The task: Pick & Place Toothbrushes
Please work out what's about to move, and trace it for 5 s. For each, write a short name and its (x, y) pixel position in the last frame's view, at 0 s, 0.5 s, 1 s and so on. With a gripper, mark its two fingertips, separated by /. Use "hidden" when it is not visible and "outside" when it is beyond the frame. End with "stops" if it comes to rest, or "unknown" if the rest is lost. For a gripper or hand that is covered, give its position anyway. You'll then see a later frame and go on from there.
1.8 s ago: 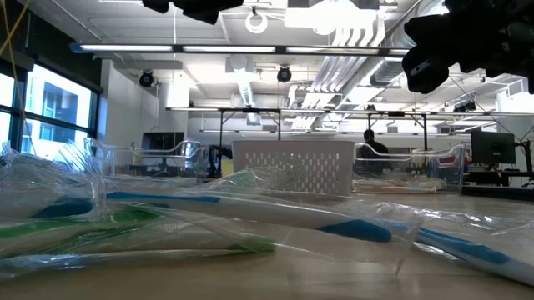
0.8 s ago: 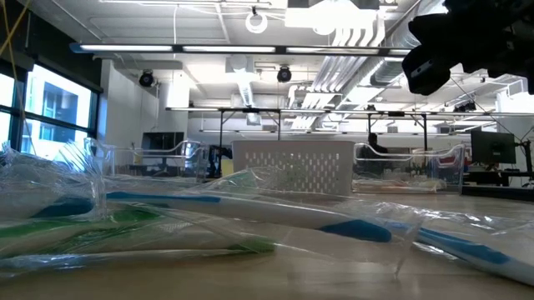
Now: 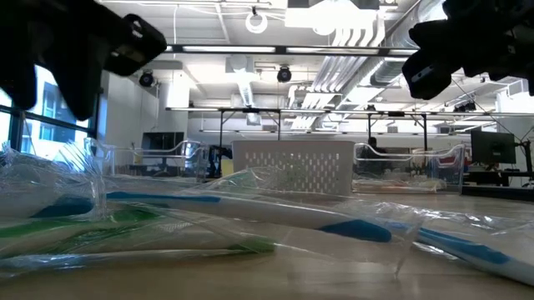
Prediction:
wrapped blue and white toothbrush: (209, 207) (189, 198) (177, 193) (177, 193) (178, 198) (190, 200) (217, 118) (215, 80) (190, 85) (158, 115) (151, 135)
wrapped blue and white toothbrush: (29, 203) (30, 203) (31, 203) (31, 203) (36, 204) (47, 204) stops
wrapped green and white toothbrush: (125, 242) (127, 242) (128, 242) (128, 242) (137, 249) stops
wrapped green and white toothbrush: (82, 227) (82, 227) (82, 227) (82, 227) (88, 230) (97, 229) stops
robot's left gripper: (86, 114)/(40, 104) (53, 184)/outside (105, 179)/(65, 180) (163, 156)/(131, 149) (151, 216)/(109, 214) (136, 223)/(119, 223) (195, 139)/(193, 138) (218, 66)/(217, 66) (197, 92)/(196, 92) (151, 107)/(151, 107) (150, 144)/(150, 144)
robot's right gripper: (413, 33)/(411, 34) (413, 41)/(411, 43) (413, 41)/(411, 42) (414, 49)/(412, 51) (414, 50)/(412, 52) (414, 50)/(412, 52) (415, 50)/(413, 51) (424, 40)/(422, 42) (421, 46)/(419, 47) (409, 49)/(407, 51) (401, 54)/(399, 56)

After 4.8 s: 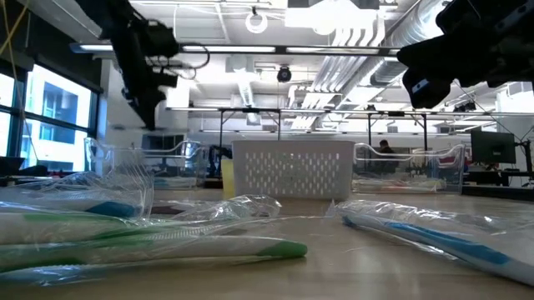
wrapped blue and white toothbrush: (150, 129) (153, 145) (157, 161) (158, 173) (157, 178) stops
robot's left gripper: (153, 127)/(153, 128) (155, 159)/(155, 159) (154, 161)/(155, 164) (160, 159)/(163, 162) (163, 157)/(167, 160) (191, 113)/(193, 116) (222, 58)/(214, 60) (219, 14)/(204, 11) (225, 8)/(213, 0) (208, 10)/outside (168, 95)/(145, 79)
robot's right gripper: (401, 54)/(399, 56) (401, 54)/(399, 56) (401, 55)/(399, 56) (401, 55)/(399, 57) (401, 57)/(400, 59) (401, 57)/(399, 59) (401, 58)/(400, 59) (391, 63)/(390, 64) (384, 63)/(383, 65) (383, 65)/(382, 66) (383, 68)/(382, 69)

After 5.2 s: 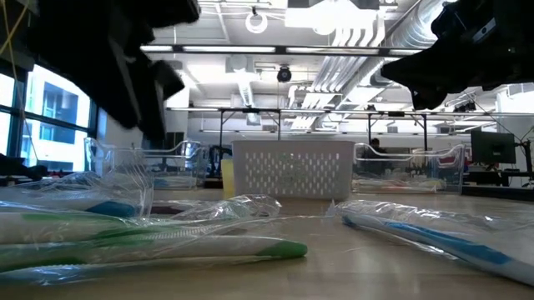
wrapped purple and white toothbrush: (155, 208) (155, 209) (155, 209) (174, 190) (194, 168) (222, 135) (250, 101) (267, 82) hidden hidden hidden
robot's left gripper: (160, 138)/(136, 126) (154, 218)/(133, 219) (157, 221)/(139, 223) (157, 221)/(155, 221) (195, 152)/(195, 152) (251, 49)/(251, 48) (257, 56)/(257, 56) (270, 103)/(270, 103) (287, 123)/(287, 123) (283, 154)/(283, 154) (284, 155)/(286, 155)
robot's right gripper: (383, 70)/(383, 71) (387, 72)/(386, 73) (387, 75)/(386, 76) (387, 75)/(386, 76) (406, 39)/(404, 41) (417, 35)/(414, 37) (417, 47)/(415, 49) (407, 53)/(405, 54) (404, 54)/(402, 56) (404, 57)/(403, 58) (405, 65)/(404, 67)

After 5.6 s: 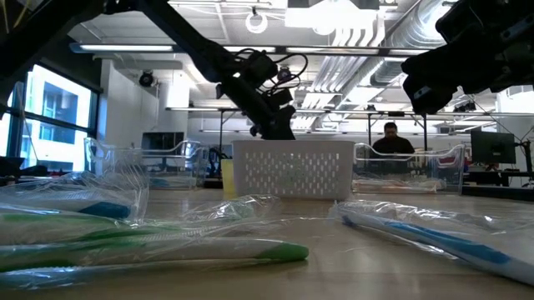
robot's left gripper: (291, 146)/(296, 146) (295, 143)/(300, 143) (321, 108)/(325, 110) (321, 51)/(323, 52) outside outside outside outside outside outside outside
robot's right gripper: (405, 66)/(404, 67) (405, 65)/(404, 67) (405, 66)/(404, 67) (406, 69)/(404, 71) (403, 72)/(401, 73) (403, 72)/(401, 73) (403, 72)/(401, 73) (402, 73)/(401, 74) (395, 76)/(394, 77) stops

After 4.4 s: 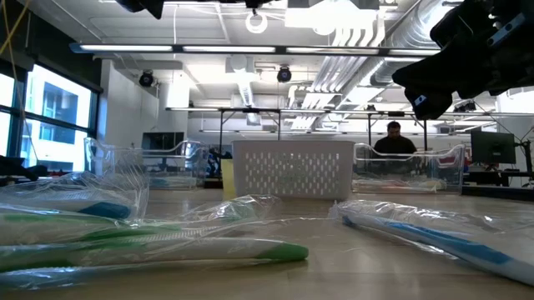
wrapped blue and white toothbrush: (47, 203) (47, 203) (47, 203) (47, 203) (47, 203) (48, 204) (50, 204) (52, 205) (93, 149) (134, 93) (159, 68)
robot's left gripper: outside outside (277, 10)/outside outside outside outside outside (7, 232)/outside outside (115, 105)/(114, 105) (172, 71)/(171, 71)
robot's right gripper: (396, 76)/(394, 78) (396, 76)/(395, 77) (399, 89)/(398, 90) (399, 93)/(398, 94) (396, 96)/(395, 97) (399, 107)/(398, 108) (402, 112)/(401, 113) (406, 116)/(405, 117) (409, 115)/(408, 116) (420, 111)/(418, 112) (417, 111)/(416, 112)

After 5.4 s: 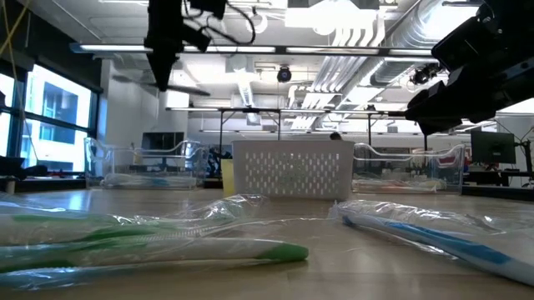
wrapped blue and white toothbrush: (161, 86) (159, 129) (156, 148) (150, 168) (150, 173) stops
robot's left gripper: (162, 90)/(162, 90) (161, 130)/(161, 131) (155, 141)/(155, 141) (149, 162)/(149, 162) (154, 165)/(156, 167) (155, 165)/(159, 167) (177, 140)/(179, 142) (208, 77)/(206, 78) (228, 5)/(221, 6) (242, 16)/(236, 20) (231, 40)/(218, 41)

